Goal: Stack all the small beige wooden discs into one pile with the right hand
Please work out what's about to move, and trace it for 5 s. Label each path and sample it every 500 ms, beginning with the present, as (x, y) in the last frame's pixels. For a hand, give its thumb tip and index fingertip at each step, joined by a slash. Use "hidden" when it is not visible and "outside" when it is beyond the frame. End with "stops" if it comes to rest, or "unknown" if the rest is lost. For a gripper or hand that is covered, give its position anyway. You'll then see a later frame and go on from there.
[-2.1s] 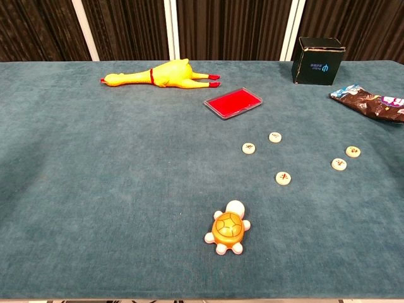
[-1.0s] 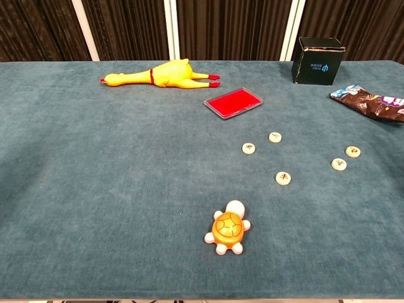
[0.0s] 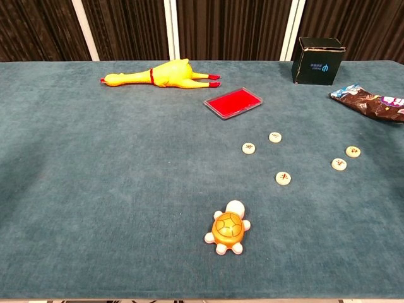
beige wooden disc with red character: (353, 151) (353, 151) (353, 151) (353, 151) (353, 151) (353, 151) (351, 150) (347, 148) (346, 142) (346, 145) (345, 156)
right robot hand: outside (386, 154)/(374, 129) (369, 155)/(359, 131) (357, 155)/(349, 133) (354, 155)/(348, 137) (354, 156)/(349, 141) (354, 156)/(350, 143) (350, 154)/(346, 142) (350, 148)/(345, 135) (350, 151)/(344, 138) (348, 162)/(343, 148)

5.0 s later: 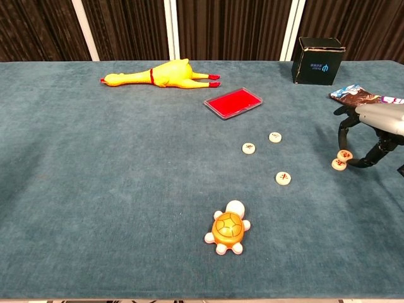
right robot hand: (348, 162)/(343, 148) (348, 165)/(342, 153) (348, 165)/(342, 153) (346, 166)/(340, 154) (345, 166)/(339, 154) (345, 166)/(339, 154) (345, 166)/(336, 153) (340, 167)/(327, 151) (318, 172)/(300, 146) (305, 191)/(287, 160) (292, 188)/(281, 166)

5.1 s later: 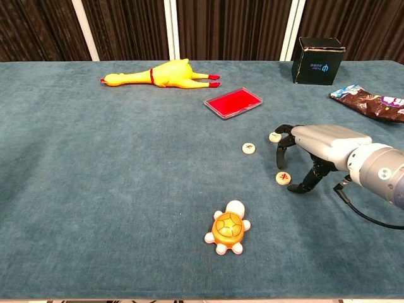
beige wooden disc with red cross-like character: (283, 178) (282, 178) (281, 177) (290, 163) (325, 150) (344, 152) (343, 156) stops
right robot hand: (289, 187)/(280, 167) (286, 184)/(280, 169) (284, 184)/(278, 170) (292, 171)/(286, 155) (327, 156)/(321, 142) (347, 158)/(340, 145) (346, 162)/(340, 149) (346, 163)/(339, 150) (347, 162)/(340, 150) (343, 158)/(333, 144) (312, 142)/(301, 123)

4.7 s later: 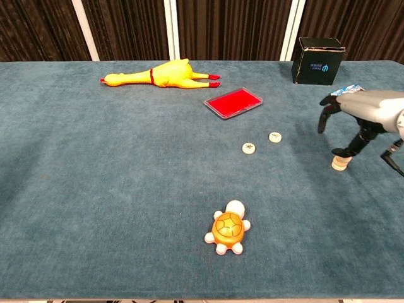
beige wooden disc with red character: (275, 137) (275, 137) (275, 137) (275, 137) (275, 137) (275, 137) (275, 137) (275, 137) (272, 133) (288, 125) (322, 126)
right robot hand: (333, 151)/(321, 131) (299, 136)/(288, 118) (290, 136)/(283, 117) (283, 141)/(277, 124) (279, 142)/(274, 128) (275, 143)/(272, 130) (274, 144)/(271, 131) (276, 144)/(273, 131) (274, 139)/(271, 126) (290, 132)/(286, 118) (325, 133)/(319, 119)

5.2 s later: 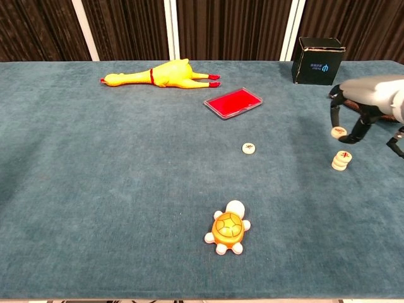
beige wooden disc with red character: (339, 133) (350, 144) (345, 151) (345, 152) (345, 153) (346, 152) (346, 153) (347, 154) (347, 154) (347, 154) hidden
right robot hand: (342, 139)/(335, 125) (352, 150)/(346, 137) (348, 157)/(342, 144) (348, 158)/(341, 145) (348, 159)/(341, 146) (349, 158)/(343, 145) (350, 157)/(343, 146) (346, 155)/(335, 141) (318, 150)/(304, 124) (277, 151)/(266, 118) (260, 153)/(254, 126)

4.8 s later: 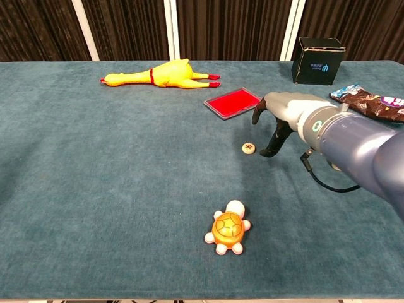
beige wooden disc with dark character: (249, 148) (249, 148) (249, 148) (249, 148) (249, 148) (248, 147) (258, 134) (298, 129) (325, 134) (340, 139) (349, 145)
right robot hand: (261, 153)/(254, 122) (259, 155)/(254, 131) (256, 156)/(253, 137) (253, 155)/(251, 139) (250, 154)/(250, 141) (248, 154)/(249, 141) (259, 140)/(258, 127) (300, 136)/(298, 123) (328, 140)/(325, 126) (343, 146)/(339, 131) (351, 151)/(348, 137)

